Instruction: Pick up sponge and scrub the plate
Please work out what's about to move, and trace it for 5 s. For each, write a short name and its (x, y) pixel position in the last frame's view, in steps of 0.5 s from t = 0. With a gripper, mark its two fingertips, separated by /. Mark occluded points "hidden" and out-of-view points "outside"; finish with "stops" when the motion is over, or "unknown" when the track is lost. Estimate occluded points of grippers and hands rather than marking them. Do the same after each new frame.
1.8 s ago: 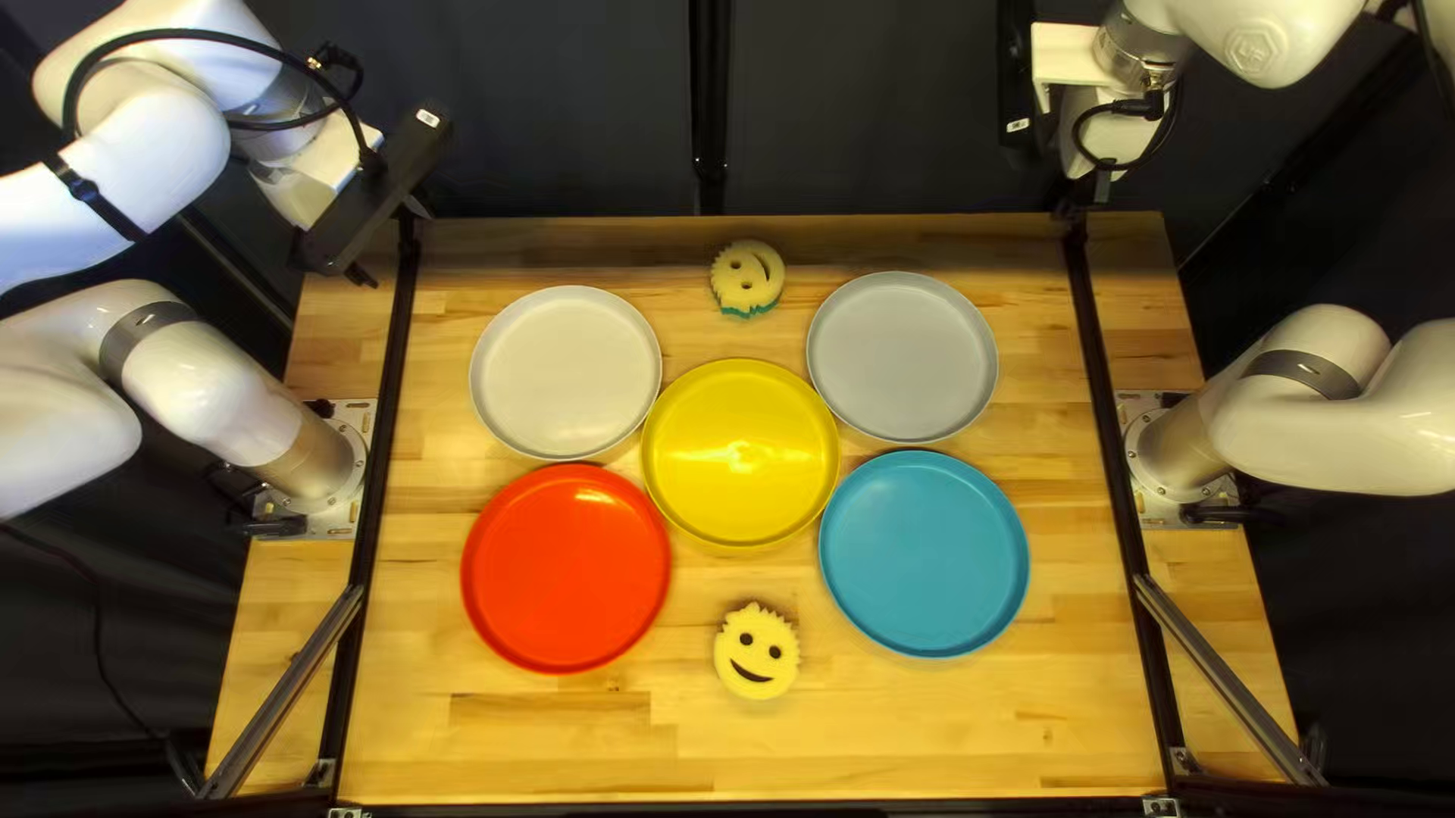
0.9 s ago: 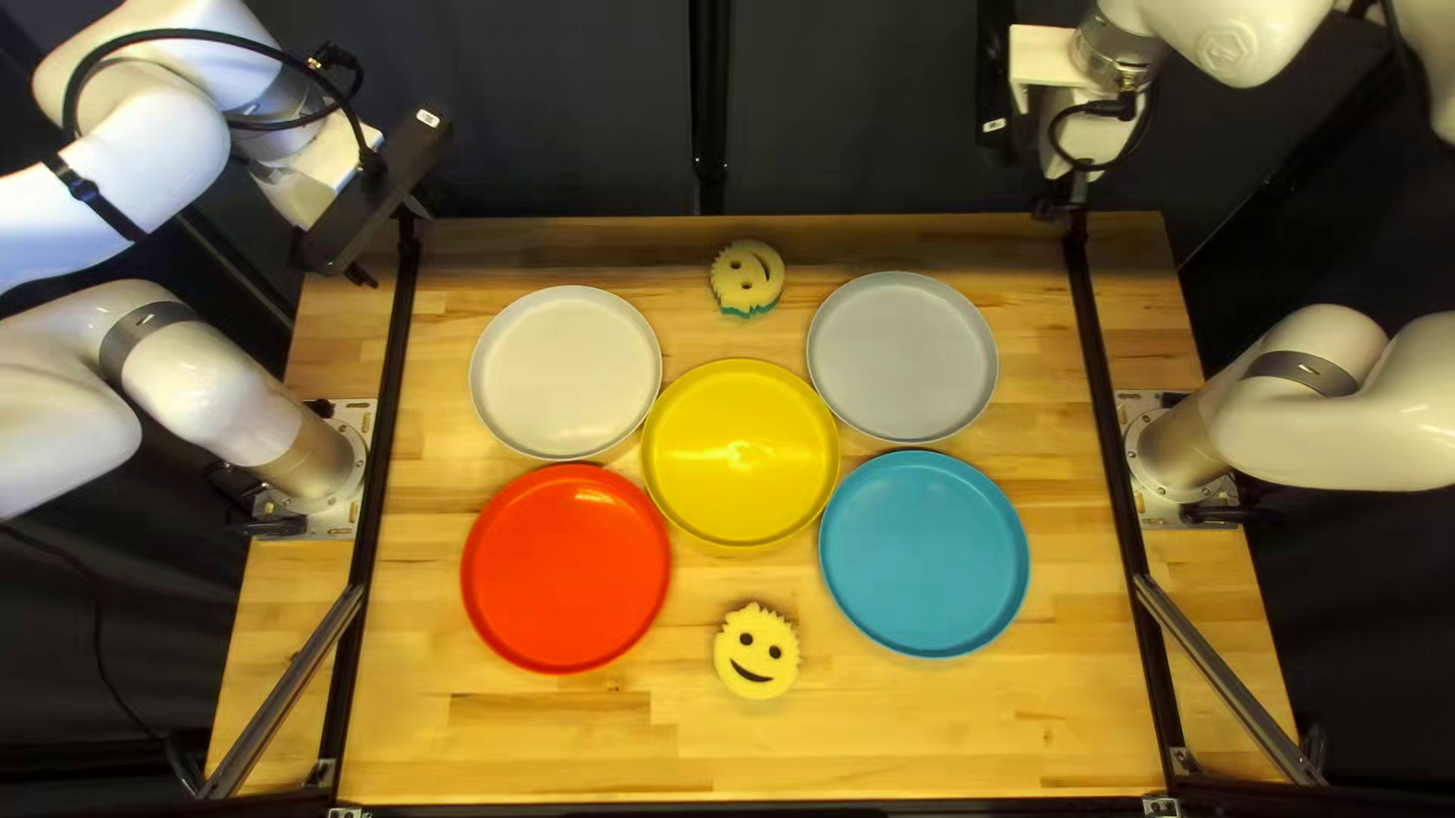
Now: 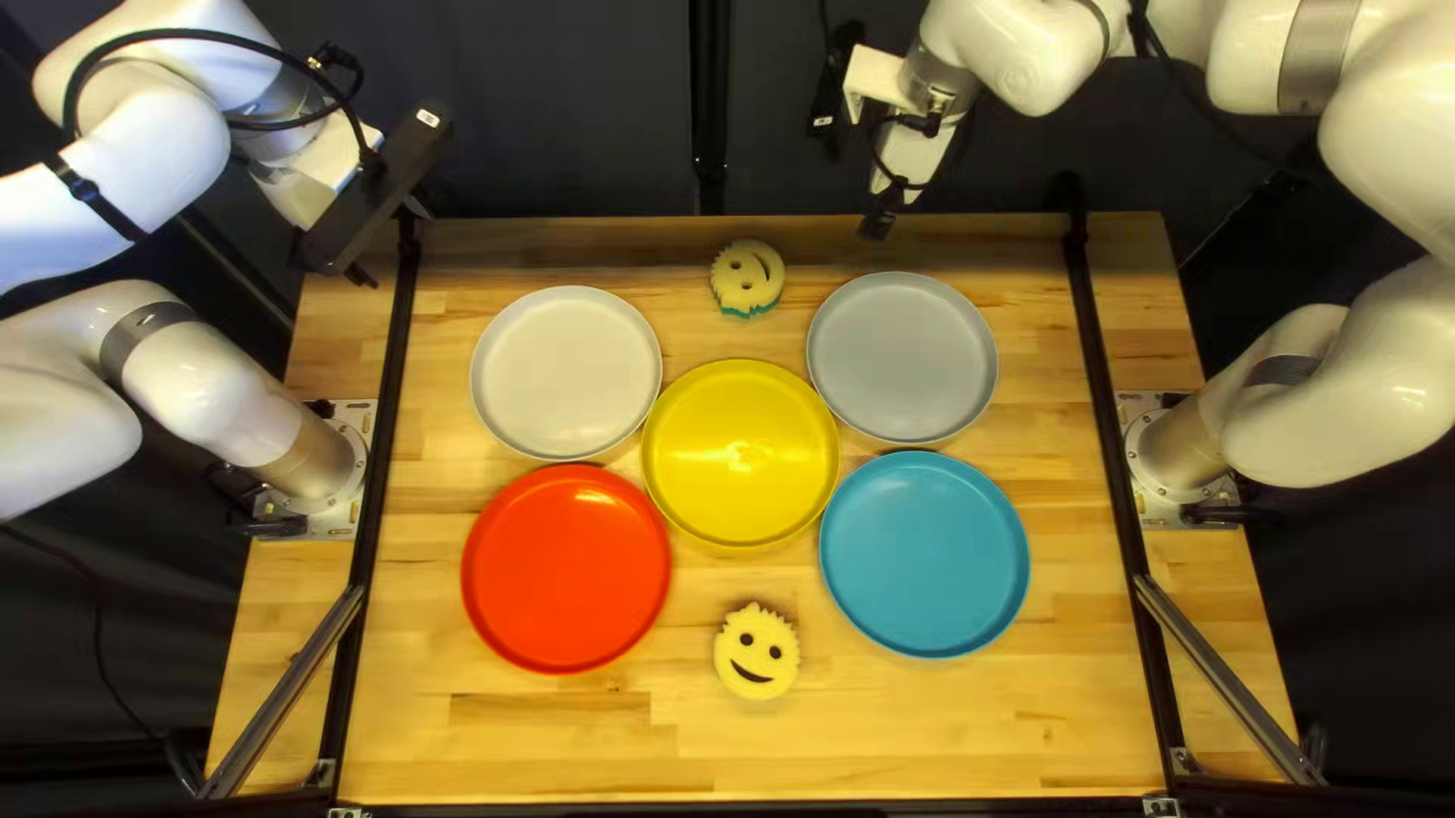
yellow and green smiley sponge: (746, 280) (746, 280) (746, 280) (746, 280) (746, 280) (746, 280) (746, 280) (777, 287) (824, 297) (860, 307) (868, 317)
robot's right gripper: (876, 231)/(889, 175) (839, 229)/(850, 174) (794, 234)/(804, 180) (750, 252)/(761, 202) (746, 258)/(753, 208) (745, 262)/(749, 214) (747, 244)/(747, 244) (755, 243)/(755, 243) (826, 244)/(826, 244) (869, 276)/(869, 276) (870, 275)/(870, 275)

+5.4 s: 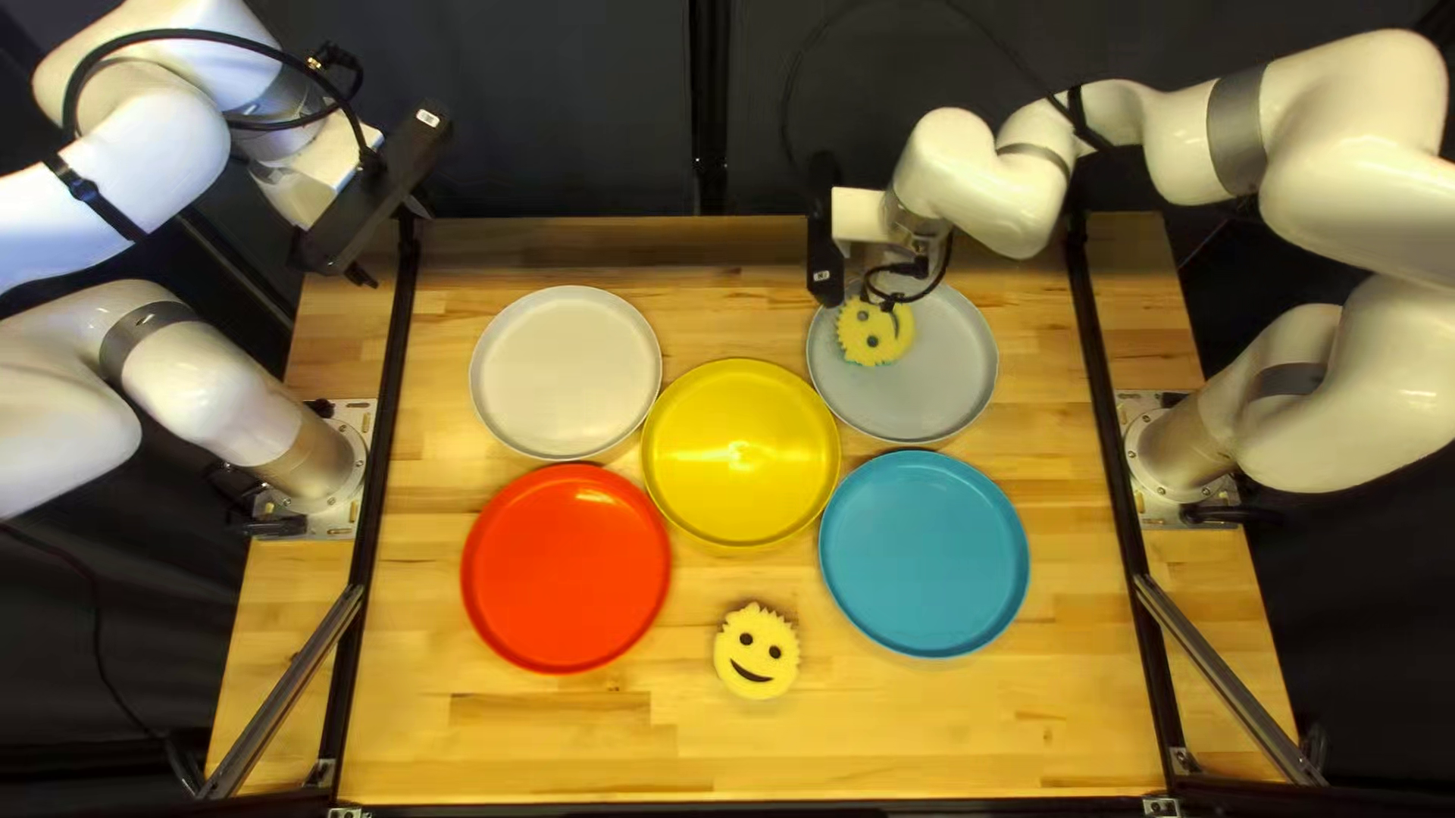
yellow and green smiley sponge: (875, 329) (882, 372) (871, 343) (869, 341) (894, 375) (898, 363) (902, 352) (916, 351) (925, 345) (918, 328) (924, 333)
robot's right gripper: (876, 292)/(876, 292) (883, 336)/(883, 336) (871, 310)/(871, 310) (868, 301)/(868, 301) (892, 336)/(892, 336) (898, 300)/(898, 300) (894, 288)/(894, 288) (914, 321)/(914, 321) (925, 315)/(925, 315) (911, 286)/(911, 286) (928, 307)/(928, 307)

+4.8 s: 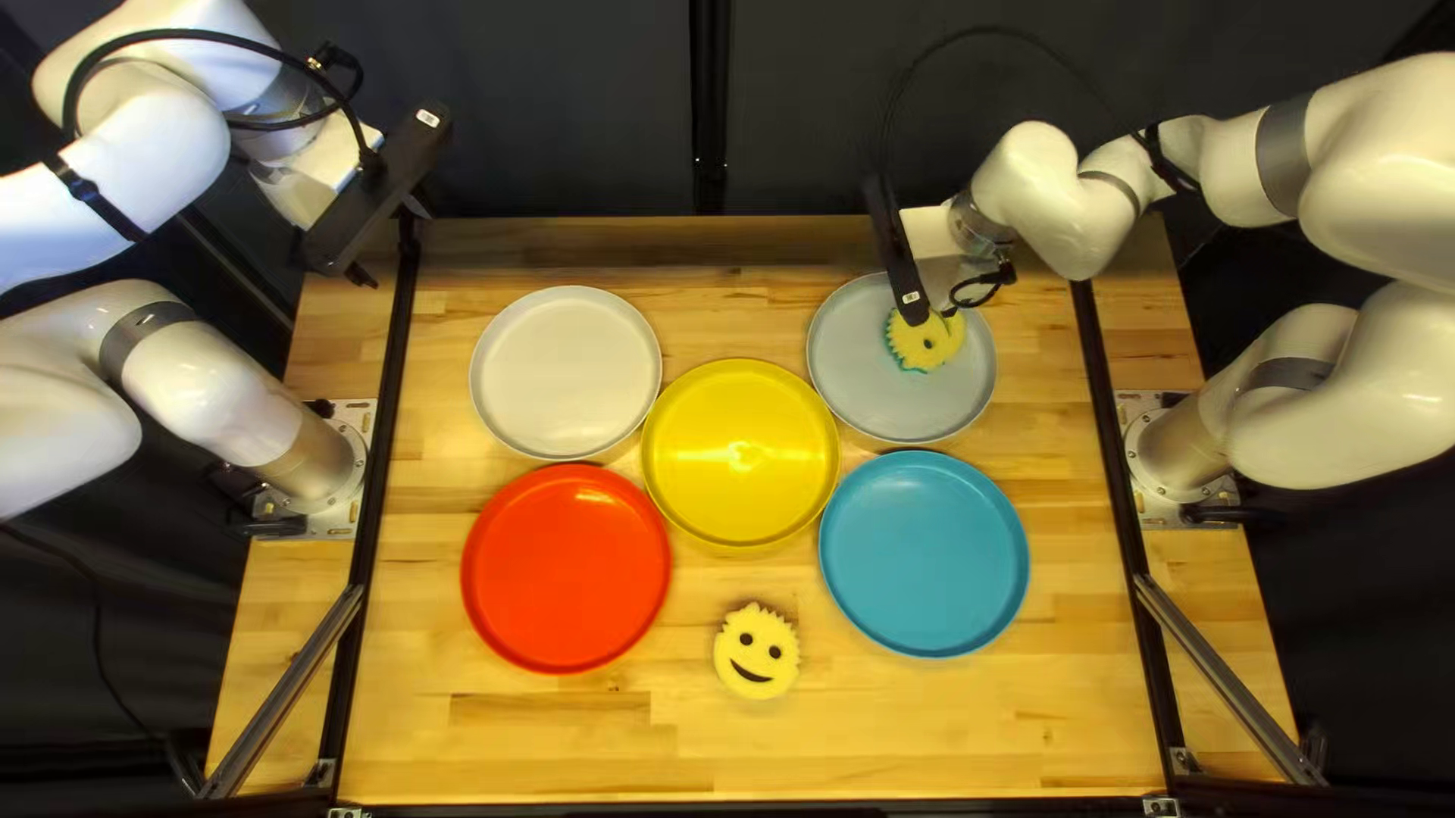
yellow and green smiley sponge: (925, 336) (923, 329) (920, 322) (922, 322) (940, 355) (938, 357) (916, 334) (914, 342) (925, 375) (895, 323) (875, 336)
robot's right gripper: (921, 299)/(921, 299) (941, 327)/(941, 327) (930, 305)/(930, 305) (917, 282)/(917, 282) (940, 320)/(940, 320) (932, 332)/(932, 332) (909, 284)/(909, 284) (911, 307)/(911, 307) (920, 339)/(920, 339) (892, 286)/(892, 286) (869, 300)/(869, 300)

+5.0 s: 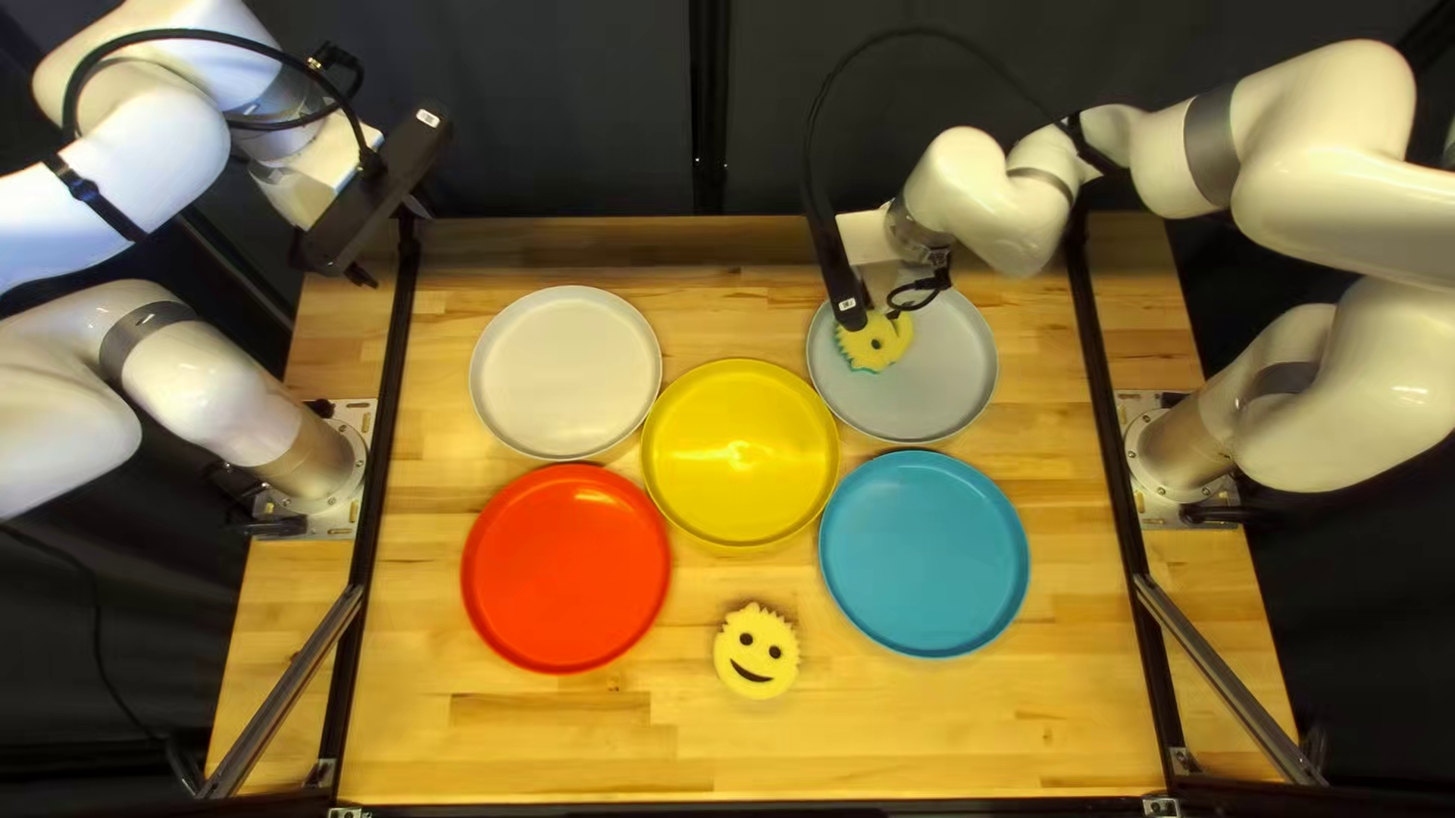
yellow and green smiley sponge: (875, 336) (875, 349) (881, 357) (891, 362) (905, 375) (898, 328) (906, 325) (924, 357) (933, 342) (941, 340) (949, 364)
robot's right gripper: (870, 299)/(870, 299) (869, 333)/(869, 333) (871, 292)/(871, 292) (887, 299)/(887, 299) (900, 337)/(900, 337) (899, 293)/(899, 293) (898, 292)/(898, 292) (916, 330)/(916, 330) (924, 303)/(924, 303) (932, 303)/(932, 303) (941, 343)/(941, 343)

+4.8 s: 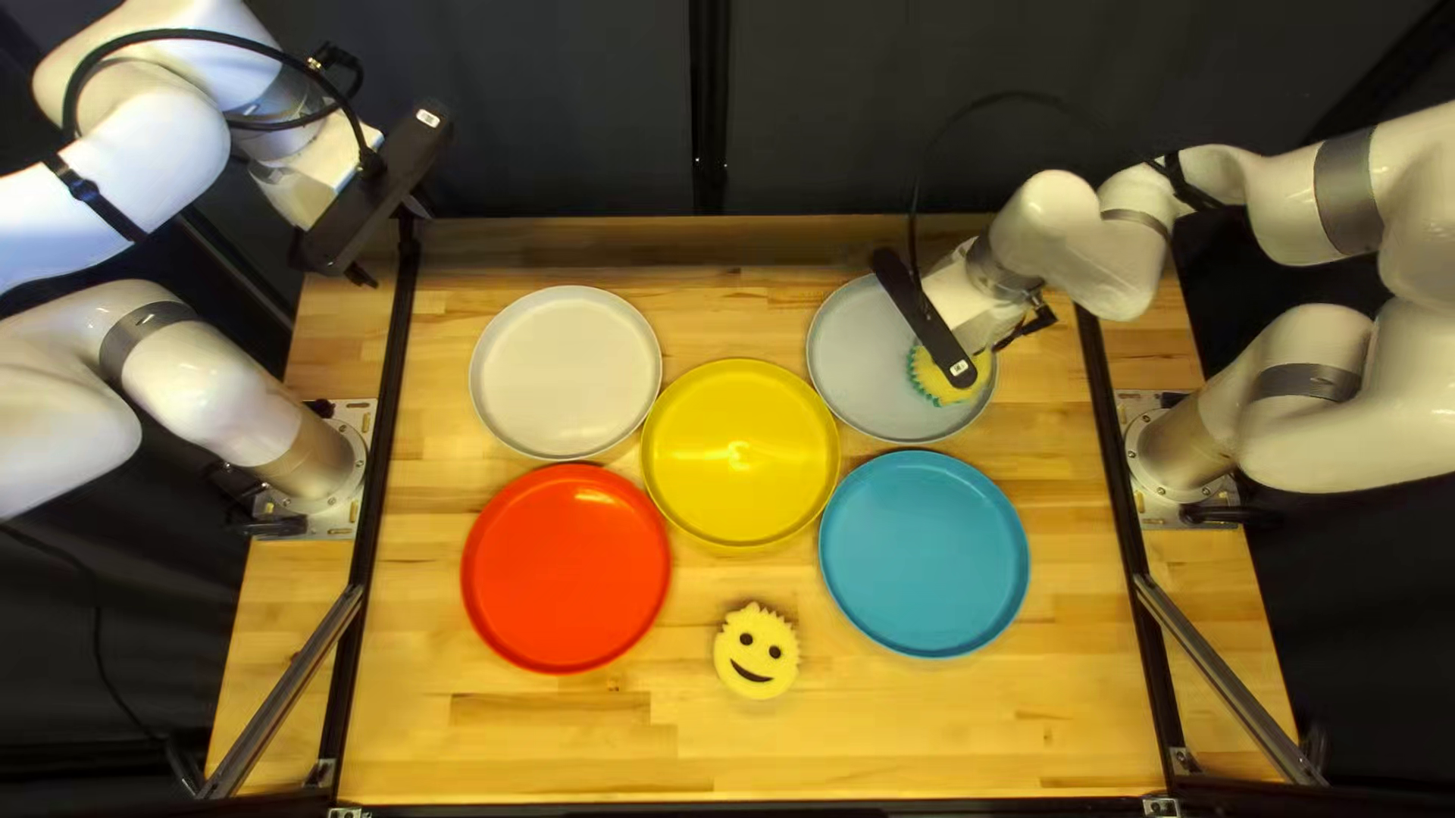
yellow and green smiley sponge: (950, 368) (945, 356) (934, 339) (926, 350) (912, 363) (895, 343) (894, 350) (894, 377) (899, 415) (918, 460) (927, 473)
robot's right gripper: (939, 336)/(939, 336) (932, 321)/(932, 321) (916, 286)/(916, 286) (918, 319)/(918, 319) (895, 329)/(895, 329) (882, 295)/(882, 295) (887, 314)/(887, 314) (887, 351)/(887, 351) (890, 361)/(890, 361) (908, 428)/(908, 428) (912, 430)/(912, 430)

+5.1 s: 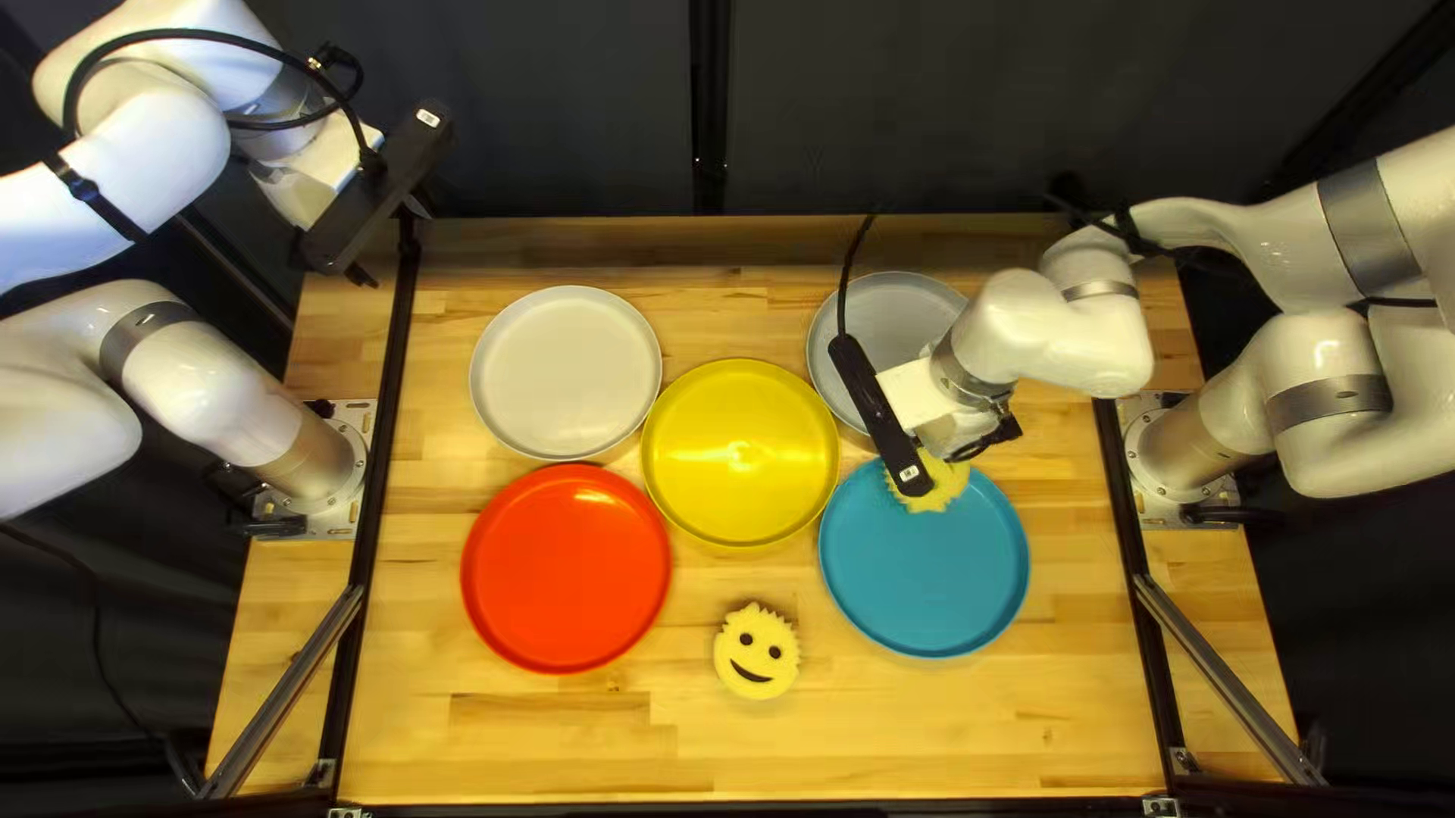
yellow and green smiley sponge: (928, 475) (946, 505) (954, 515) (955, 514) (955, 527) (955, 545) (945, 554) (924, 543) (902, 533) (898, 511) (896, 534)
robot's right gripper: (915, 435)/(915, 435) (933, 468)/(933, 468) (959, 503)/(959, 503) (939, 474)/(939, 474) (924, 467)/(924, 467) (949, 526)/(949, 526) (926, 489)/(926, 489) (902, 480)/(902, 480) (887, 508)/(887, 508) (887, 462)/(887, 462) (882, 505)/(882, 505)

